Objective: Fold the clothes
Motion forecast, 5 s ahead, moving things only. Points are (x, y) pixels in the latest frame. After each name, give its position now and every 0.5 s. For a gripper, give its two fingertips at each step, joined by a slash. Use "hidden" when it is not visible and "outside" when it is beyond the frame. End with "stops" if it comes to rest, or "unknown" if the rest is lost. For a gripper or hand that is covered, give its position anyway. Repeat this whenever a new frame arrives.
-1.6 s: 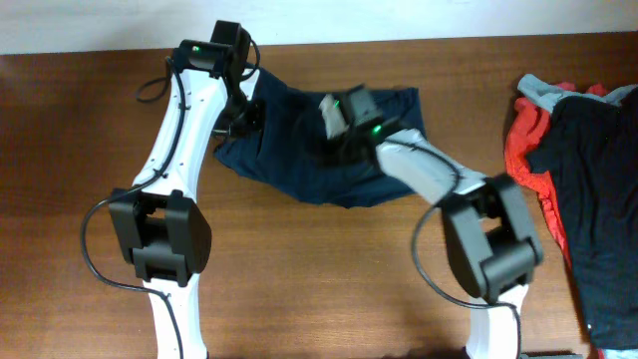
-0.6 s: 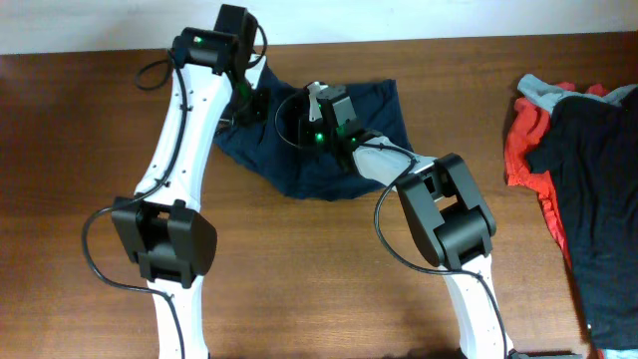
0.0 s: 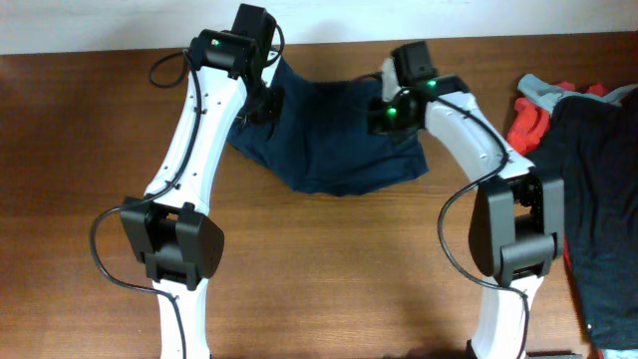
navy blue garment: (328, 133) (335, 133) (342, 133) (343, 132) (319, 125) (298, 118) (300, 119) (306, 121) (312, 122) (316, 123) (319, 125)
robot's left gripper: (258, 116)/(260, 116) (235, 109)/(237, 110) (248, 104)/(250, 105) (276, 103)/(277, 103) (231, 94)/(232, 94) (231, 94)/(233, 95) (254, 91)/(255, 92) (257, 92)/(258, 92) (259, 92)/(261, 93) (264, 93)/(266, 94) (275, 99)/(277, 100)
robot's right gripper: (376, 126)/(376, 126) (411, 140)/(412, 140) (412, 146)/(412, 146) (402, 158)/(403, 158) (309, 148)/(309, 148) (275, 150)/(275, 150) (271, 152)/(271, 152) (278, 152)/(278, 152) (383, 141)/(384, 141) (396, 145)/(396, 145) (396, 143)/(396, 143)

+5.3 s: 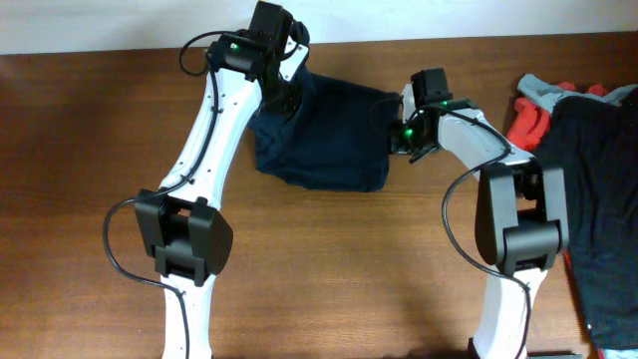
navy blue garment: (321, 126) (332, 128) (340, 131) (348, 135) stops
robot's left gripper: (280, 100)/(282, 100) (299, 100)/(300, 101) (316, 109)/(319, 111) (338, 114)/(339, 115) (349, 113)/(368, 123) (306, 87)/(327, 93) (309, 122)/(310, 122) (309, 139)/(310, 139) (313, 104)/(313, 104) (336, 72)/(336, 72) (337, 94)/(337, 94)
robot's right gripper: (394, 146)/(395, 146) (394, 145)/(394, 145) (394, 145)/(394, 145) (394, 145)/(394, 145) (397, 147)/(398, 147) (441, 151)/(442, 151) (412, 90)/(412, 90) (389, 117)/(389, 117) (387, 106)/(387, 106) (365, 144)/(365, 144) (360, 191)/(360, 191)

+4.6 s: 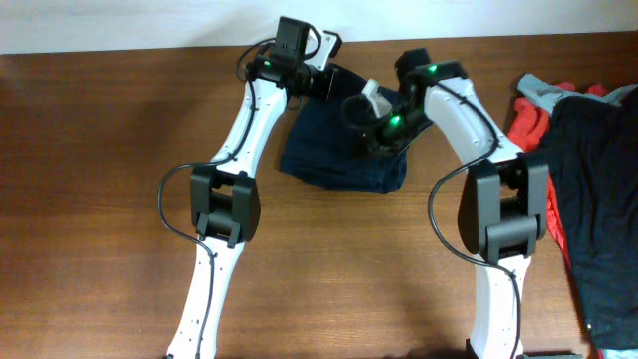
navy blue garment: (348, 133) (349, 133) (350, 134) (352, 135) (353, 136) (356, 140) (359, 148) (363, 157) stops
robot's left gripper: (336, 82)/(336, 82) (338, 95)/(338, 95) (288, 65)/(290, 65) (287, 109)/(287, 109) (322, 132)/(322, 132) (324, 152)/(324, 152) (348, 183)/(348, 183) (321, 113)/(325, 113) (313, 120)/(316, 120) (308, 101)/(308, 101) (286, 113)/(321, 119)
robot's right gripper: (351, 155)/(352, 155) (360, 192)/(360, 192) (368, 203)/(368, 203) (406, 169)/(407, 169) (429, 166)/(454, 170) (420, 164)/(462, 170) stops

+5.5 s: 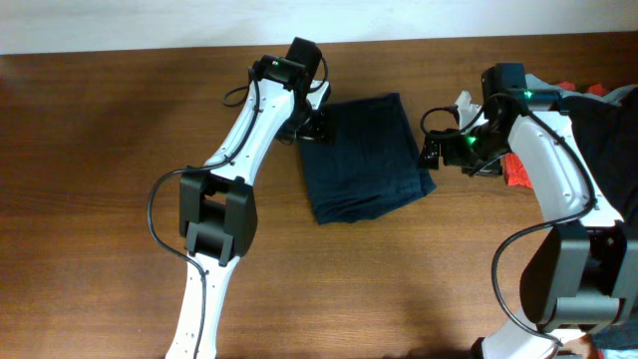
navy blue garment: (363, 159) (363, 159) (364, 159) (313, 132) (210, 106) (143, 103) (139, 97) (141, 94) stops
robot's left gripper: (300, 136)/(334, 140) (295, 142)/(329, 141) (314, 158)/(314, 158) (277, 115)/(277, 115) (151, 115)/(152, 115) (102, 126)/(102, 126) (114, 124)/(114, 123) (121, 128)/(121, 127) (128, 128)/(130, 117) (124, 154)/(131, 113) (101, 92)/(101, 92)

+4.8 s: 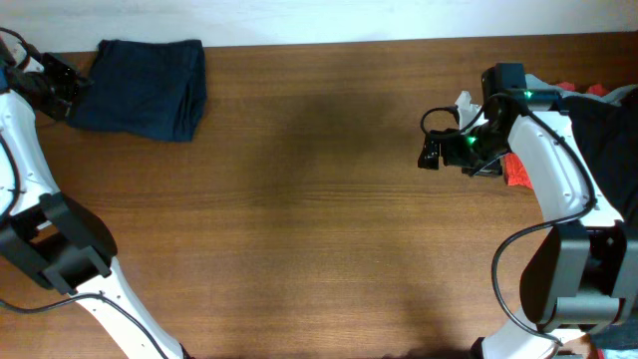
robot's left gripper: (93, 85)/(93, 85) (133, 124)/(133, 124) (136, 129)/(136, 129) (211, 93)/(216, 88) (310, 117)/(349, 106) (359, 137)/(401, 134) (365, 141)/(408, 139) stops
robot's right gripper: (420, 164)/(462, 170) (420, 164)/(462, 170) (420, 164)/(462, 170) (420, 164)/(462, 170) (420, 164)/(462, 170) (420, 164)/(462, 170) (420, 164)/(462, 170) (420, 164)/(462, 170) (424, 154)/(468, 158) (458, 155)/(515, 148) (454, 229)/(512, 212)

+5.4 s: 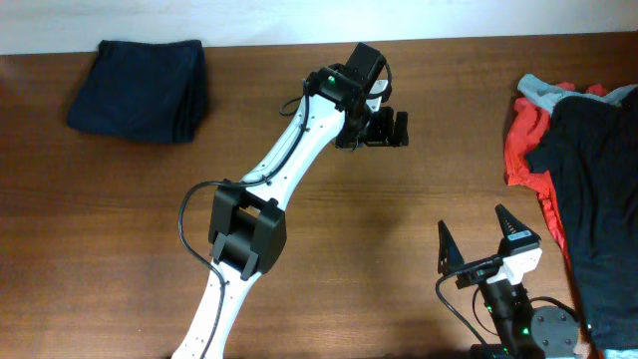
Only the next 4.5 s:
robot's left gripper: (365, 141)/(408, 139) (365, 141)/(408, 139) (365, 141)/(408, 139) (363, 142)/(406, 140) (331, 100)/(371, 89) (199, 85)/(261, 73) (148, 135)/(218, 124) (181, 201)/(234, 190) (191, 227)/(238, 217) (188, 240)/(235, 229)

